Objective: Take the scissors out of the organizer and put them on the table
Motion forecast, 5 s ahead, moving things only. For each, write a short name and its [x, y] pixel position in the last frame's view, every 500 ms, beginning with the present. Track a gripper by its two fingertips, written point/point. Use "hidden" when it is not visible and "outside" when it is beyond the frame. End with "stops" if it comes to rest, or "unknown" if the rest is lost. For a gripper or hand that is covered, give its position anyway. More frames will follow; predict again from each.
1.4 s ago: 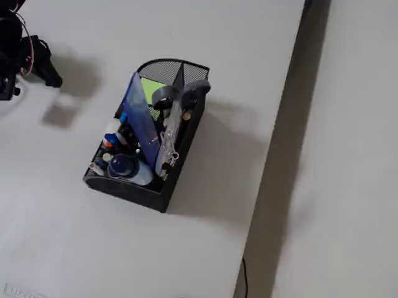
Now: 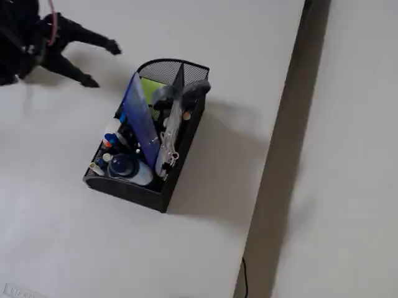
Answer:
gray-handled scissors: [178, 106] [175, 104] [172, 102] [141, 85] [93, 57] [52, 42] [39, 80] [35, 104] [34, 125] [32, 147] [32, 147]
black robot gripper: [121, 53]/[99, 86] [137, 72]/[122, 96] [154, 92]/[145, 106] outside outside outside outside outside outside [6, 166]/[0, 174] [59, 81]/[54, 86]

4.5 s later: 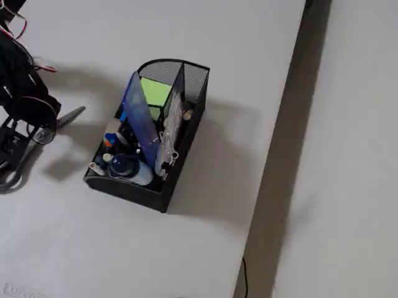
black robot gripper: [6, 166]/[0, 174] [59, 81]/[54, 86] [58, 79]/[53, 84] stops

